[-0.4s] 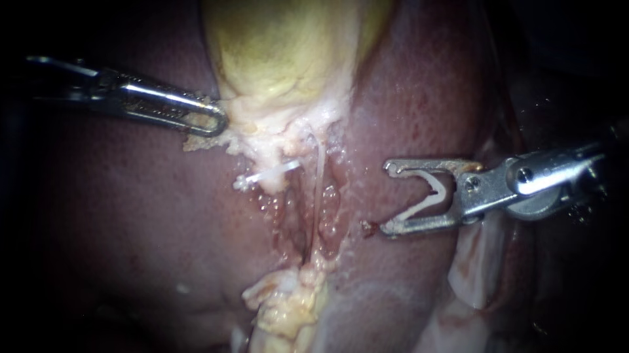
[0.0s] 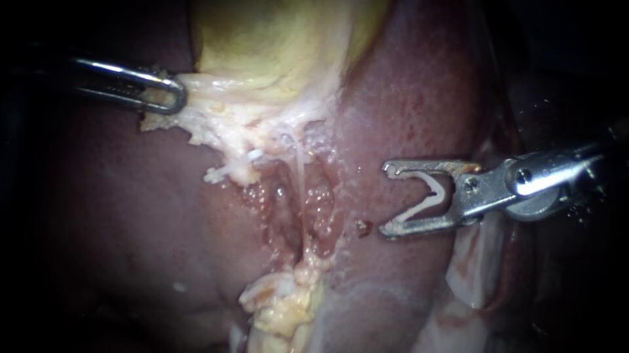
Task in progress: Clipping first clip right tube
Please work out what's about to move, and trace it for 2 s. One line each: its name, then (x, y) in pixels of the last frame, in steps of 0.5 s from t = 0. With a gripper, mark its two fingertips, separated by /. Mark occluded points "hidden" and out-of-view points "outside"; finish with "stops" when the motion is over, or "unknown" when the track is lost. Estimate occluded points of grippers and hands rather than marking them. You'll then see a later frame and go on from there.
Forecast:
white surgical clip: (420, 196) (385, 231) (329, 236) (319, 250) (312, 262)
right gripper: (383, 168)/(380, 232) (348, 208)/(350, 268) (293, 217)/(298, 268) (280, 232)/(285, 282) (270, 244)/(275, 293)

